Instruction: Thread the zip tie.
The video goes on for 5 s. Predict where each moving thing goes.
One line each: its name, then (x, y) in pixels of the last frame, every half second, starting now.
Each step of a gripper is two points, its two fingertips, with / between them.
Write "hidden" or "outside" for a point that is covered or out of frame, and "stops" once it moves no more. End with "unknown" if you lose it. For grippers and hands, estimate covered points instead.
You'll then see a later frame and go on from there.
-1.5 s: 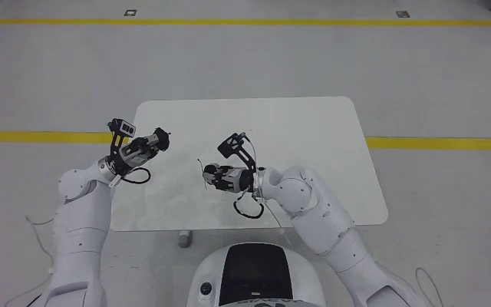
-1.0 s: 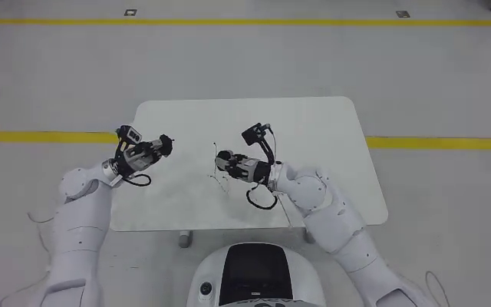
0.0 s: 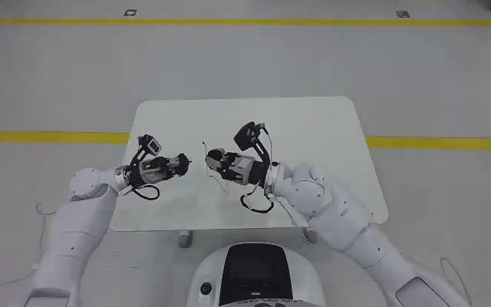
black zip tie: (206, 159) (204, 159) (203, 160) (203, 161) (202, 163) (200, 166) stops
black zip tie: (178, 165) (179, 170) (180, 176) (184, 180) stops
robot's left gripper: (189, 161)/(189, 161) (190, 169)/(189, 169) (192, 172)/(192, 171) (197, 179)/(197, 178) stops
robot's right gripper: (205, 160)/(205, 159) (197, 162)/(197, 161) (202, 160)/(202, 160) (202, 161)/(203, 161) (199, 169)/(199, 169) stops

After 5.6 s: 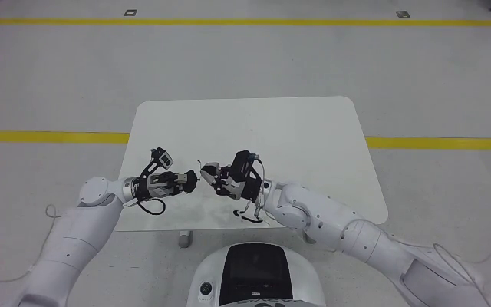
black zip tie: (200, 170) (199, 173) (198, 176) (200, 173) (199, 173) (199, 171) (201, 161) (200, 154) (191, 143) stops
black zip tie: (186, 181) (186, 181) (186, 181) (186, 181) (186, 181) (186, 180) (190, 172) (191, 165) (185, 154) stops
robot's left gripper: (197, 179)/(197, 178) (197, 179)/(197, 178) (197, 179)/(197, 178) (197, 179)/(197, 178) (197, 179)/(197, 178) (199, 178)/(199, 178) (202, 170)/(202, 169) (203, 163)/(202, 162) (197, 153)/(196, 153) stops
robot's right gripper: (200, 171)/(200, 171) (198, 176)/(198, 175) (197, 178)/(198, 177) (198, 176)/(198, 175) (199, 198)/(215, 161) (202, 201)/(221, 156) (213, 186)/(233, 142) (212, 181)/(233, 138) (201, 182)/(220, 143) (204, 157)/(204, 156) (201, 161)/(206, 151)

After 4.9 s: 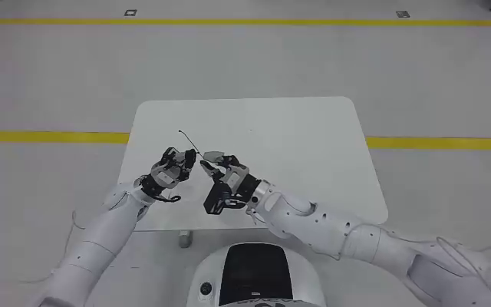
black zip tie: (192, 144) (192, 144) (193, 148) (196, 150) (199, 152) (202, 153) (204, 153) (205, 153) (207, 153) stops
robot's right gripper: (201, 161)/(206, 151) (200, 159)/(204, 152) (206, 154)/(207, 154) (211, 154)/(211, 154) (214, 154)/(215, 154) (218, 153)/(218, 153) (220, 153)/(220, 153) (222, 153)/(222, 153) stops

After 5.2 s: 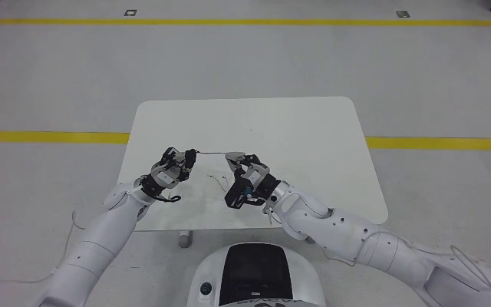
robot's right gripper: (226, 153)/(226, 153) (228, 153)/(228, 152) (228, 155)/(228, 155) (221, 160)/(221, 159) (219, 164)/(219, 164) (220, 167)/(220, 167) (219, 162)/(219, 162) (221, 159)/(221, 158) (221, 158)/(221, 158) (221, 160)/(221, 159) (219, 162)/(219, 162)

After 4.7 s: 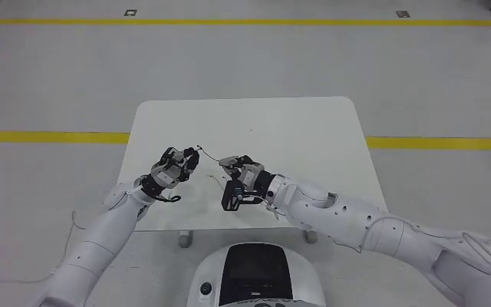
robot's right gripper: (220, 160)/(220, 160) (220, 163)/(220, 163) (220, 171)/(220, 170) (221, 172)/(221, 171) (211, 181)/(223, 158) (211, 174)/(218, 161) (207, 186)/(228, 142) (204, 182)/(226, 142) (203, 167)/(214, 148) (200, 162)/(206, 152) (202, 157)/(202, 156)

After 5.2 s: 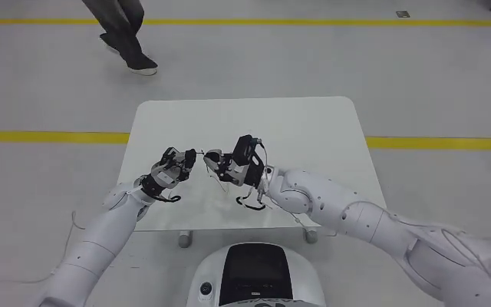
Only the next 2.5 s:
robot's right gripper: (203, 158)/(203, 158) (204, 163)/(205, 162) (215, 164)/(216, 164) (240, 154)/(246, 146) (237, 167)/(259, 134) (255, 148)/(279, 117)

